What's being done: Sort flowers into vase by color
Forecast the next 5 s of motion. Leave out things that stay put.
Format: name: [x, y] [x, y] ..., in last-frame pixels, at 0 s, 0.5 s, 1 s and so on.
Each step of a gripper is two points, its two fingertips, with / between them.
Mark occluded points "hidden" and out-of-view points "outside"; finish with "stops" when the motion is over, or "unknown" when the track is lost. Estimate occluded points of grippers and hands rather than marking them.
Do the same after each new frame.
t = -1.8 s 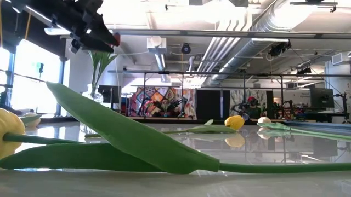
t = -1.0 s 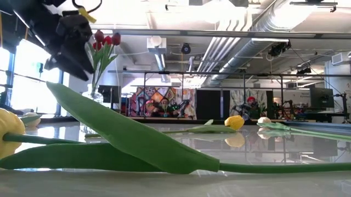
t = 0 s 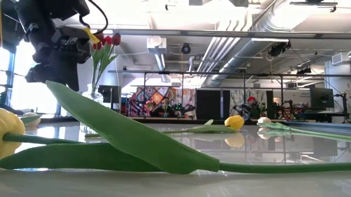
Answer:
robot's left gripper: [66, 97]/[74, 90] [62, 96]/[67, 90] [63, 94]/[65, 91] [72, 90]/[74, 87] [83, 83]/[85, 79] [81, 82]/[83, 78] [80, 82]/[82, 78] [81, 84]/[83, 80] [86, 80]/[87, 77] [90, 77]/[91, 73] [91, 78]/[93, 74]
robot's right gripper: outside [190, 21]/[190, 22] [217, 48]/[217, 48] [265, 39]/[266, 40] [301, 25]/[301, 25] [307, 47]/[307, 47] [293, 55]/[293, 55] [282, 58]/[285, 59] [248, 56]/[252, 59] [277, 68]/[281, 69] [263, 67]/[267, 68]

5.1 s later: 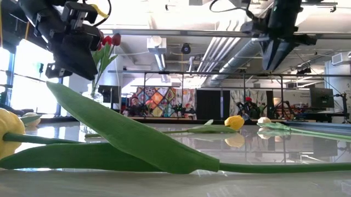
cream white tulip: [291, 130] [291, 130] [291, 130] [291, 131] [259, 113] [212, 54] [181, 13] [172, 11] [170, 11] [161, 12] [137, 13]
robot's left gripper: [92, 78]/[94, 74] [93, 78]/[95, 75] [96, 68]/[98, 64] [105, 63]/[107, 59] [114, 50]/[115, 45] [133, 23]/[133, 15] outside outside outside outside outside
robot's right gripper: [265, 71]/[270, 72] [260, 97]/[273, 95] [280, 129]/[294, 127] [285, 134]/[289, 134] [258, 114]/[258, 114] [210, 54]/[210, 54] outside outside outside outside outside

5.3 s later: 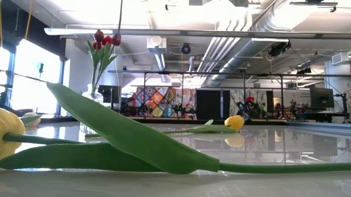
cream white tulip: [121, 13] [111, 12] [94, 14] [75, 17] hidden hidden hidden hidden hidden hidden hidden

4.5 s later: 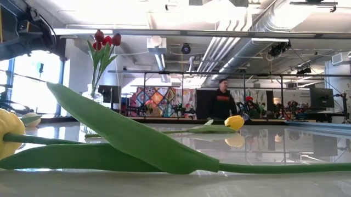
robot's left gripper: outside outside outside outside outside outside outside outside outside outside [103, 38]/[103, 24]

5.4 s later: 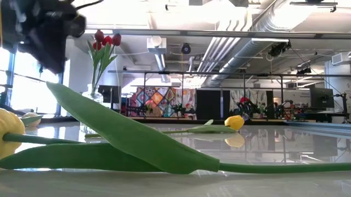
cream white tulip: [26, 121] [26, 121] [26, 121] [26, 121] [32, 122] [47, 120] [71, 89] [82, 38] hidden hidden hidden
robot's left gripper: [57, 74]/[61, 71] outside outside/[4, 105] outside outside outside [41, 101]/[41, 101] [53, 41]/[53, 41] outside outside outside

